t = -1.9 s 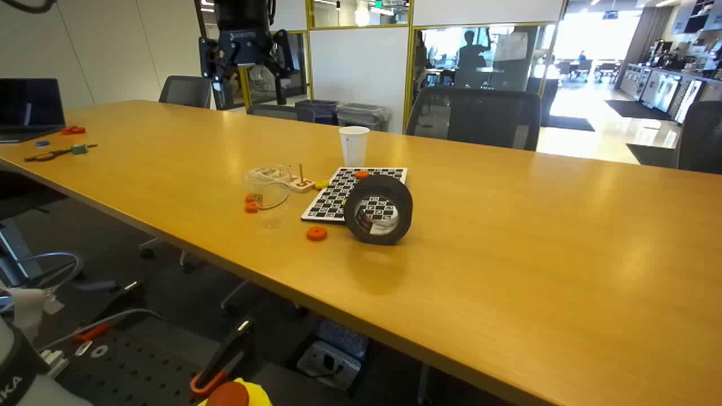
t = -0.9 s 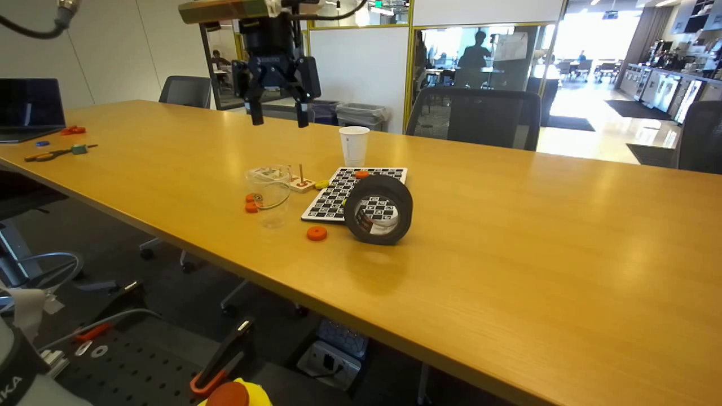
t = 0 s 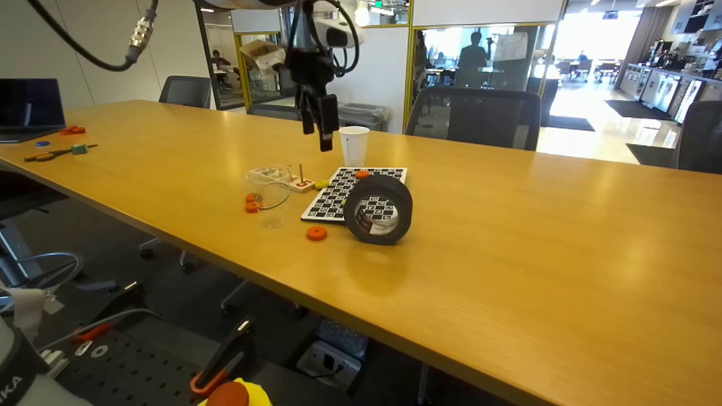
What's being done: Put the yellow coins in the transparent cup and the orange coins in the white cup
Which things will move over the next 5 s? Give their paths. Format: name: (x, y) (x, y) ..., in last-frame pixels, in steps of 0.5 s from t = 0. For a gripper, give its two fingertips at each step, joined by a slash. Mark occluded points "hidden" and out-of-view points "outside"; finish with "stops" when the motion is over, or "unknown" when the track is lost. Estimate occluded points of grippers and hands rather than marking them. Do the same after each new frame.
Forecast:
yellow coin: (351, 204) (351, 204) (351, 204) (351, 204) (351, 204) (351, 204) hidden (343, 191) (315, 167) (286, 161) (264, 161)
gripper: (326, 150)/(309, 135) (323, 168)/(323, 150) (335, 191)/(343, 170) (343, 206)/(352, 186) (350, 209)/(358, 190) (351, 209)/(358, 193) (353, 206)/(356, 198) (349, 198)/(351, 191) (319, 171)/(320, 163) (280, 157)/(278, 150) (270, 167)/(267, 159)

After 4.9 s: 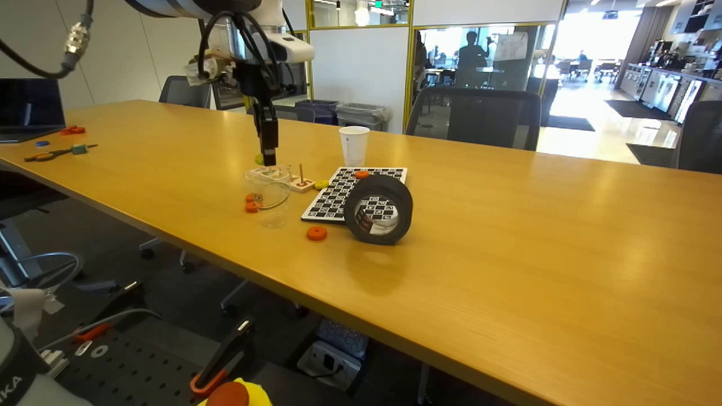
yellow coin: (264, 159) (266, 175) (274, 214) (276, 220) stops
gripper: (270, 165)/(267, 157) (271, 176)/(267, 166) (277, 168)/(270, 151) (285, 164)/(289, 145) (284, 192)/(299, 172) (291, 224)/(308, 201) (299, 246)/(317, 221) (305, 247)/(321, 222) (308, 247)/(325, 223) (315, 245)/(324, 232) (319, 238)/(326, 227)

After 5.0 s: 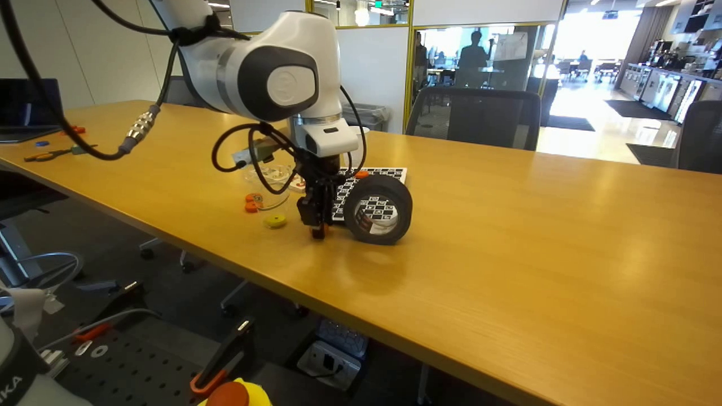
orange coin: (320, 229) (318, 179) (308, 125) (320, 103) (332, 111) hidden hidden hidden hidden hidden hidden
gripper: (319, 238)/(326, 227) (324, 186)/(326, 176) (313, 129)/(313, 122) (326, 106)/(325, 100) (336, 114)/(335, 108) (351, 122)/(350, 116) (355, 124)/(353, 119) (359, 126)/(355, 117) (363, 124)/(359, 114) (356, 127)/(357, 119) (349, 144)/(354, 135)

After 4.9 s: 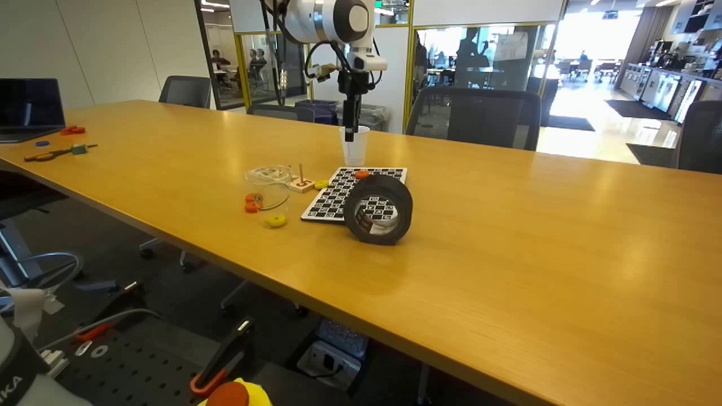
orange coin: (362, 175) (362, 175) (362, 175) (362, 175) (362, 175) (362, 175) (362, 175) (362, 170) (361, 149) (359, 127) (352, 114)
gripper: (350, 141)/(354, 133) (347, 157)/(354, 148) (349, 169)/(357, 159) (351, 175)/(359, 164) (352, 179)/(360, 168) (357, 180)/(365, 169) (358, 182)/(365, 172) (361, 179)/(364, 174) (362, 165)/(364, 159) (359, 129)/(361, 124) (352, 116)/(353, 111)

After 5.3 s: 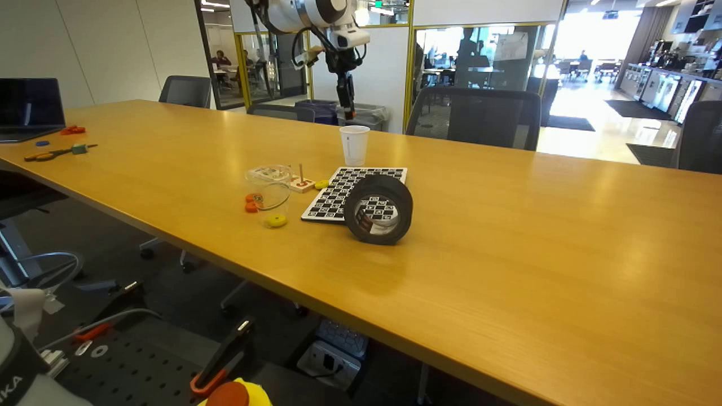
gripper: (350, 119)/(352, 115) (351, 124)/(353, 119) (351, 122)/(352, 113) (341, 121)/(346, 114) (325, 139)/(335, 133) (322, 176)/(334, 166) (315, 188)/(326, 176) (311, 188)/(322, 175) (312, 188)/(323, 176) (312, 190)/(323, 177) (316, 191)/(323, 182)

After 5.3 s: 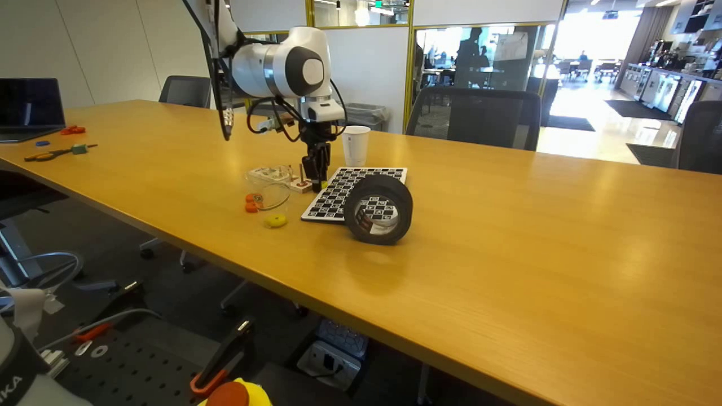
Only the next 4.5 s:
yellow coin: (322, 184) (323, 173) (313, 149) (281, 140) (269, 152) (271, 181) (278, 211) stops
gripper: (318, 191)/(323, 185) (320, 184)/(325, 178) (311, 158)/(317, 152) (274, 145)/(282, 140) (257, 161)/(268, 156) (260, 169)/(271, 165) (253, 168)/(275, 159) (243, 155)/(265, 145) (205, 148)/(233, 138) (197, 161)/(232, 153)

